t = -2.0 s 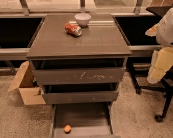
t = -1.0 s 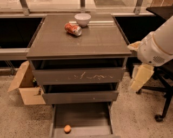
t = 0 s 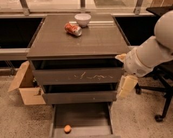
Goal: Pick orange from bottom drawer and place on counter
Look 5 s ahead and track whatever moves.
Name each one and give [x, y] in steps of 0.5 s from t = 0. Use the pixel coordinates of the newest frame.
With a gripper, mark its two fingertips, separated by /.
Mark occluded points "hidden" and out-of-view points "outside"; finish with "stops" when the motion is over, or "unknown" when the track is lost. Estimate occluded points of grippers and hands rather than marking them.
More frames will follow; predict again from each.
robot gripper with yellow fingers: [116, 57]/[120, 98] [110, 64]/[114, 103] [104, 70]/[108, 108] [99, 75]/[103, 111] [98, 76]/[102, 112] [92, 83]/[96, 117] [87, 91]/[90, 122] [85, 93]/[89, 124] [80, 98]/[86, 127] [78, 102]/[83, 129] [75, 105]/[80, 131]

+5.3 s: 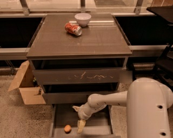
orange: [68, 129] [68, 129] [68, 129] [68, 129] [68, 129] [68, 129] [68, 129] [68, 129] [68, 129] [66, 127] [65, 125]
robot gripper with yellow fingers: [73, 107]/[79, 132] [72, 108]/[77, 133] [71, 109]/[76, 133] [69, 109]/[74, 133] [69, 110]/[74, 133] [69, 110]/[73, 133] [68, 110]/[71, 132] [66, 110]/[69, 132] [64, 111]/[68, 133] [64, 114]/[66, 131] [63, 118]/[65, 129]

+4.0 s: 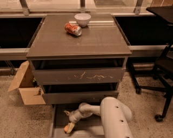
orange: [68, 129] [66, 127] [65, 125] [65, 124] [65, 124] [67, 123] [67, 123] [67, 124] [68, 123] [69, 123] [71, 119]
robot gripper with yellow fingers: [64, 111]/[68, 133] [64, 114]/[66, 131] [63, 118]/[65, 129] [63, 120]/[64, 128] [63, 120]/[65, 128] [64, 119]/[66, 128] [65, 119]/[67, 128] [65, 119]/[67, 128] [66, 119]/[68, 128] [67, 118]/[69, 128] [68, 114]/[70, 124]

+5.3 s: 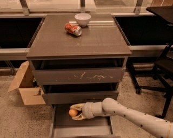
orange: [73, 113] [74, 109] [75, 107] [77, 94] [80, 85] [82, 78] [87, 70] [92, 60] [97, 48] [97, 45] [99, 35]
robot gripper with yellow fingers: [70, 108]/[72, 118] [71, 104]/[74, 115] [72, 102]/[75, 113] [74, 90]/[77, 100] [77, 80]/[80, 91] [79, 73]/[82, 84] [83, 65]/[86, 76] [88, 55]/[90, 66] [94, 42]/[95, 55] [94, 39]/[96, 52] [97, 28]/[98, 43]

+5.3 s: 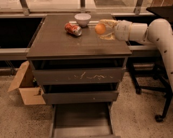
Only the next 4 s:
orange: [100, 29] [99, 28] [98, 29] [97, 27] [96, 25] [95, 28] [95, 30] [95, 32] [95, 33]
robot gripper with yellow fingers: [99, 21]/[100, 37] [98, 21]/[98, 35] [97, 22]/[96, 36] [96, 20]/[95, 33] [95, 18]/[94, 30] [94, 22]/[92, 32] [94, 25]/[92, 34] stops

